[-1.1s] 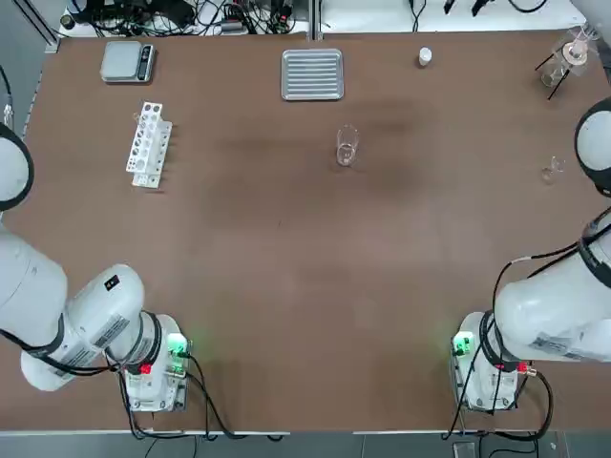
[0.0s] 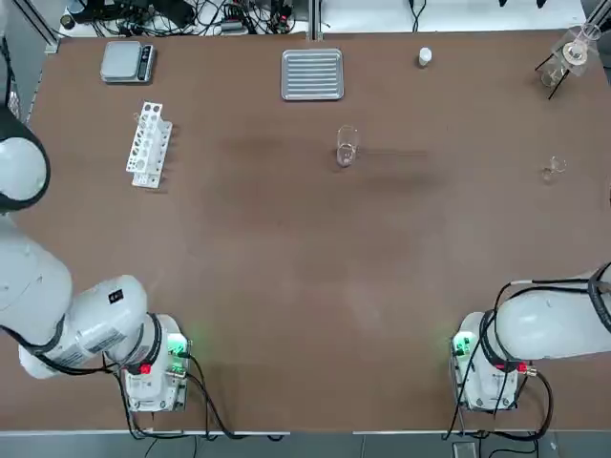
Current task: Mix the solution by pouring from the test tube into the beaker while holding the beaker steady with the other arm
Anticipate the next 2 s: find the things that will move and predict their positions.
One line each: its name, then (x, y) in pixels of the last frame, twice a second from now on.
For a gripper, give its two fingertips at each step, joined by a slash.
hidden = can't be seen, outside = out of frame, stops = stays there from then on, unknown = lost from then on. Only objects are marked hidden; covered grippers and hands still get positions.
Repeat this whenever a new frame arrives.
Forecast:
right gripper: (502, 7)/(540, 8) (499, 16)/(537, 16) (500, 20)/(538, 20) (502, 19)/(540, 19) (503, 16)/(541, 17)

